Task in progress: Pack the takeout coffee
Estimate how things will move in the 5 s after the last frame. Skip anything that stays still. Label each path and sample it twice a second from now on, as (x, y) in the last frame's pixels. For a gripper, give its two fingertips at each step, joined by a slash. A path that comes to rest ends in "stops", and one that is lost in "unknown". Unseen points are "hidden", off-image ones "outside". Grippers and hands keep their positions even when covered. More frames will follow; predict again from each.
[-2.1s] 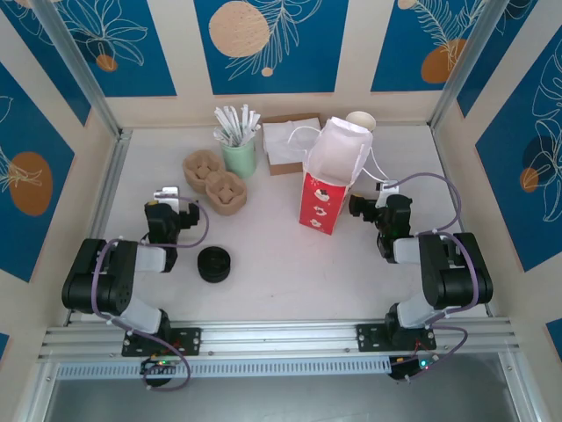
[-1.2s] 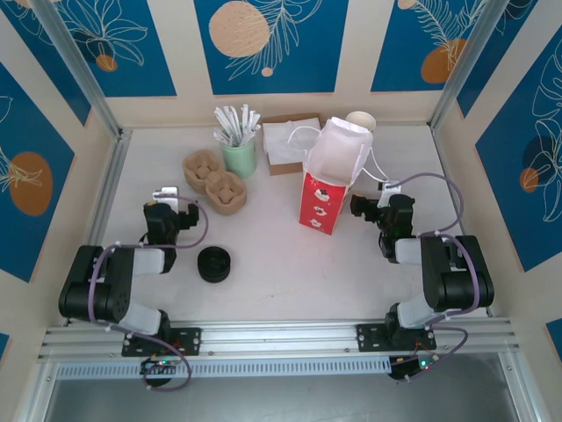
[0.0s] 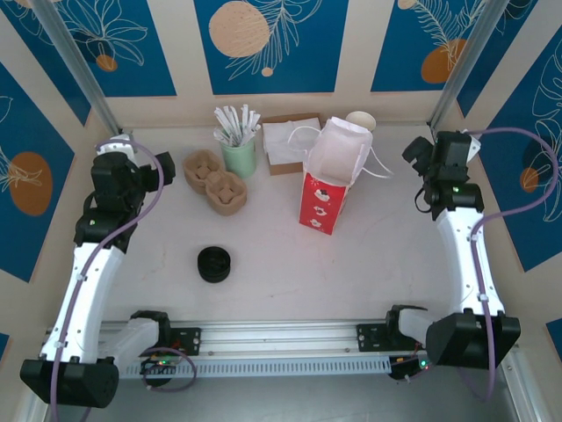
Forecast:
green paper cup: (358, 129) (358, 129) (358, 129) (358, 129) (357, 128) (357, 120) (368, 105) (397, 119) (365, 207) (313, 262) (293, 256)
robot's left gripper: (127, 167)/(163, 157) (140, 164)/(175, 156) (144, 167)/(178, 159) (144, 170)/(178, 162) (143, 171)/(177, 163) (143, 172)/(177, 165) (139, 166)/(174, 158) (144, 163)/(178, 156) (160, 170)/(192, 164) (174, 187)/(204, 181) (181, 200)/(209, 190)
robot's right gripper: (420, 149)/(448, 172) (387, 120)/(408, 138) (377, 119)/(393, 130) (372, 122)/(380, 127) (369, 123)/(376, 128) (371, 124)/(371, 124) (380, 99)/(380, 99) (425, 116)/(425, 116) (388, 207)/(388, 207) (326, 255)/(327, 255) (305, 248)/(306, 248)

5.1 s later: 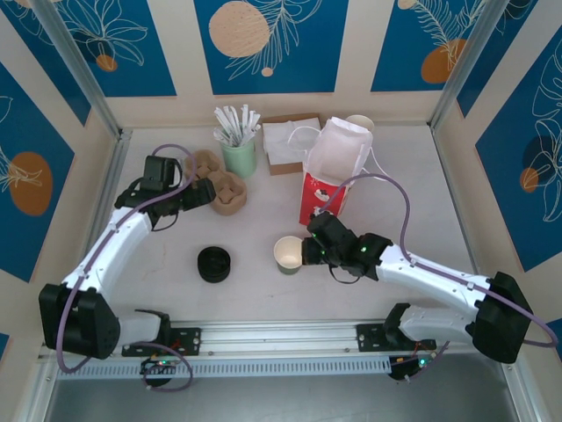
black plastic lid: (213, 262) (213, 262) (213, 262) (213, 262) (213, 262) (213, 262) (213, 262) (213, 262) (214, 261) (215, 254) (220, 238)
robot's left gripper: (182, 202)/(210, 192) (183, 203)/(208, 193) (188, 199)/(213, 189) (190, 193)/(211, 184) (200, 195)/(216, 189) (200, 206)/(216, 200) (192, 251)/(210, 247) (194, 266)/(206, 263) (196, 265)/(202, 264) (199, 257)/(203, 256) (203, 229)/(206, 229)
robot's right gripper: (306, 247)/(306, 247) (303, 244)/(304, 244) (299, 242)/(310, 242) (304, 220)/(317, 222) (314, 213)/(326, 217) (317, 210)/(329, 214) (314, 206)/(326, 210) (313, 206)/(325, 210) (314, 206)/(326, 210) (311, 206)/(323, 210) (268, 204)/(281, 205)

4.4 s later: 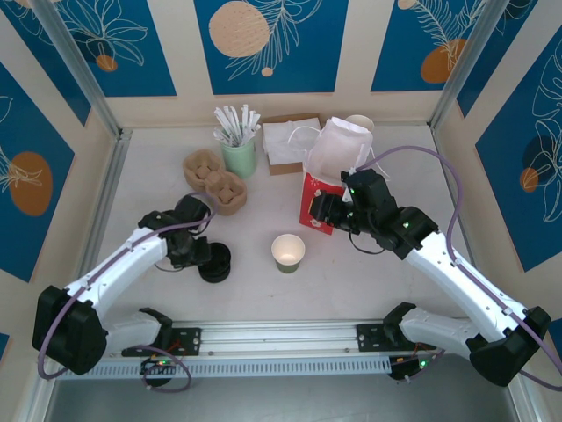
black plastic lid: (214, 258) (219, 242) (224, 226) (227, 222) (229, 221) (231, 220) (247, 219) (262, 219) (270, 223) (273, 227) (274, 227)
robot's left gripper: (198, 261)/(202, 261) (202, 235)/(205, 234) (208, 227)/(211, 226) (210, 228)/(213, 227) (213, 224)/(216, 224) (214, 224)/(218, 223) (211, 200)/(233, 202) (236, 196)/(246, 227) (255, 215)/(255, 247) (262, 221)/(260, 242) (262, 226)/(261, 239)
robot's right gripper: (313, 206)/(325, 210) (280, 202)/(292, 203) (240, 212)/(256, 211) (235, 214)/(252, 213) (236, 218)/(249, 218) (243, 218)/(246, 218) (255, 212)/(257, 213) (273, 220)/(275, 220) (282, 226)/(283, 226) (283, 229)/(284, 230) (284, 230)/(285, 231)

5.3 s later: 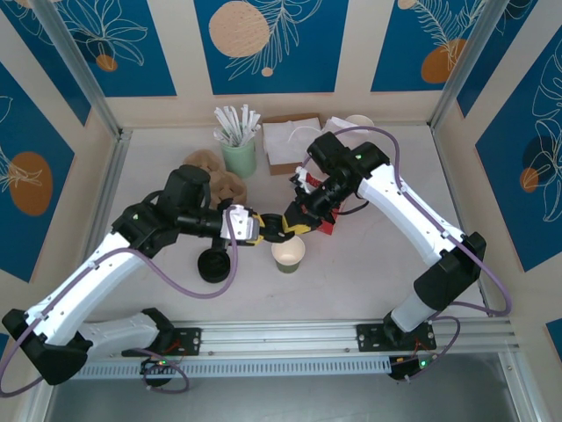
black plastic lid: (275, 228) (284, 225) (288, 222) (284, 230) (286, 237) (288, 243) (288, 246) stops
robot's left gripper: (263, 227)/(262, 236) (271, 226)/(270, 231) (276, 221)/(276, 224) (273, 228)/(275, 230) (274, 239)/(276, 239) (279, 238)/(281, 238) (275, 243)/(277, 243) (273, 244)/(279, 242) (273, 246)/(280, 243) (273, 249)/(281, 246) (274, 250)/(285, 248)
robot's right gripper: (285, 231)/(287, 232) (291, 223)/(297, 226) (311, 208)/(320, 213) (320, 228)/(328, 231) (321, 248)/(328, 253) (319, 250)/(327, 256) (316, 246)/(323, 253) (312, 245)/(320, 251) (308, 245)/(316, 251) stops

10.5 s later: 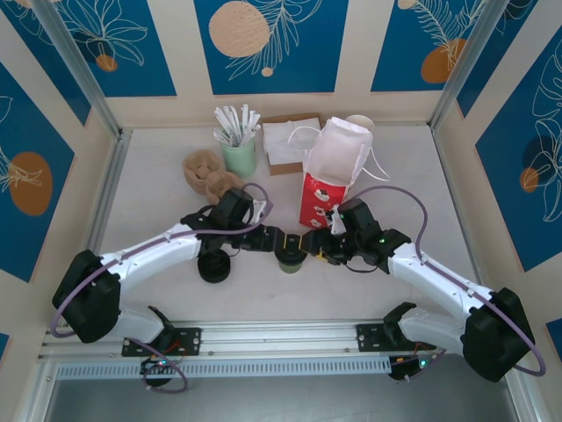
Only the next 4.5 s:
robot's left gripper: (270, 243)/(285, 244) (252, 219)/(269, 219) (201, 201)/(219, 192) (200, 201)/(214, 193) (205, 202)/(216, 195) (209, 200)/(217, 195) (212, 196)/(220, 190) (214, 194)/(219, 191) (216, 192)/(218, 190) (216, 187)/(217, 186)
robot's right gripper: (300, 246)/(312, 252) (299, 231)/(312, 237) (310, 210)/(322, 215) (326, 198)/(336, 205) (331, 195)/(341, 202) (335, 192)/(344, 200) (337, 191)/(346, 199) stops

